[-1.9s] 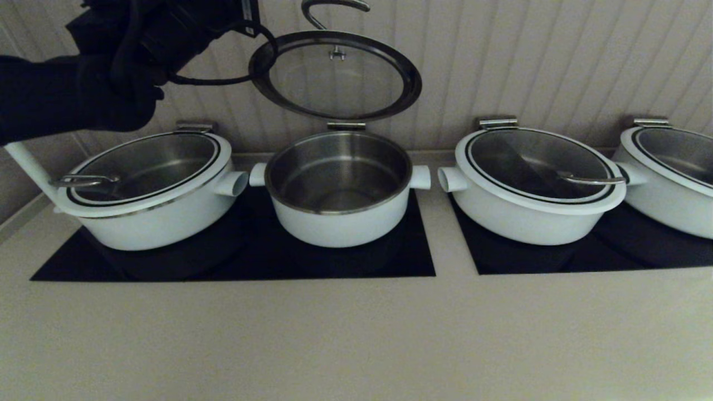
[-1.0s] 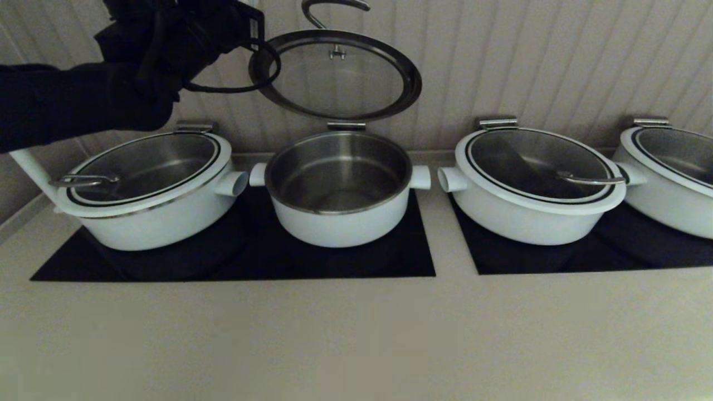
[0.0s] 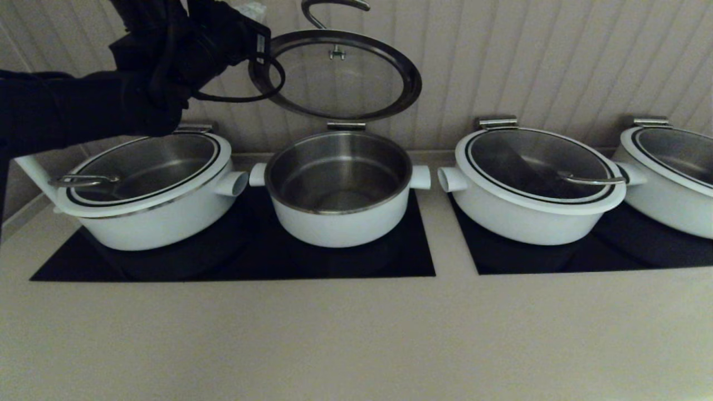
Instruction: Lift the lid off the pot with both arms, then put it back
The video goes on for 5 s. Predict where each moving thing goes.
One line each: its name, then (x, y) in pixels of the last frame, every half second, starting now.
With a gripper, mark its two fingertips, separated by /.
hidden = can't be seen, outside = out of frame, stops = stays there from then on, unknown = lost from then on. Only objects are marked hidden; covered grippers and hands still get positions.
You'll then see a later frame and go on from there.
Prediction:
glass lid with white rim: (336, 71) (336, 71) (336, 71) (337, 71) (337, 74) (338, 76) (339, 79) (340, 86) (341, 96) (341, 104) (341, 111)
robot's left gripper: (261, 2)/(263, 2) (264, 7)/(266, 8) (269, 13)/(271, 14) (277, 16)/(279, 16) (278, 18)/(280, 19) (282, 27)/(284, 27) (288, 29)/(290, 30) (288, 44)/(290, 45) (289, 58)/(291, 59) (291, 70)/(293, 71) (293, 83)/(294, 84)

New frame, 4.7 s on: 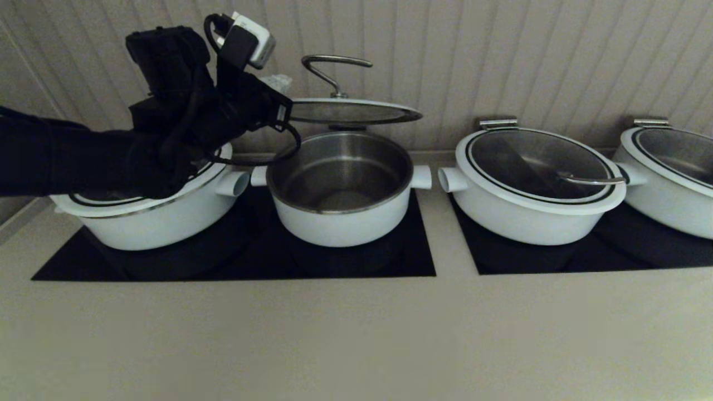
glass lid with white rim: (341, 108) (340, 114) (340, 121) (340, 129) (340, 134) (340, 141) (340, 146) (340, 152) (340, 158) (340, 164) (339, 167)
robot's left gripper: (292, 76)/(293, 77) (291, 89)/(293, 90) (290, 104)/(292, 105) (294, 116)/(296, 117) (295, 125)/(297, 126) (296, 137)/(297, 138) (297, 144)/(299, 145) (300, 152)/(301, 153) (302, 166)/(304, 167) (307, 177)/(308, 178) (309, 183)/(310, 184)

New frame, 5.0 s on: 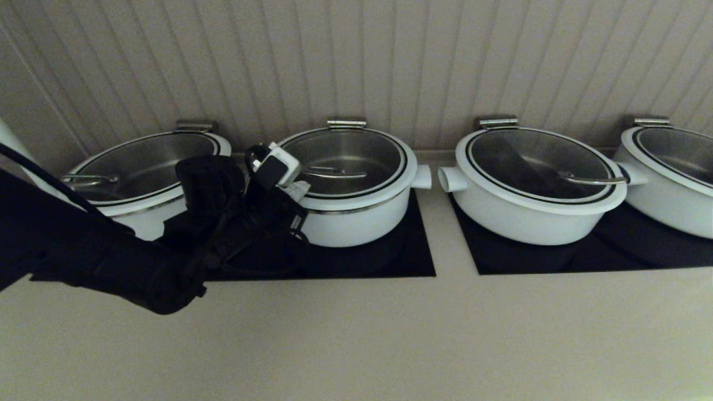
robot's left gripper: (309, 183)/(310, 184) (310, 193)/(311, 194) (309, 198)/(310, 199) (302, 201)/(304, 202) (287, 194)/(289, 195) (252, 202)/(253, 203) (159, 258)/(161, 259) (101, 325)/(104, 325) (48, 391)/(51, 392) outside outside

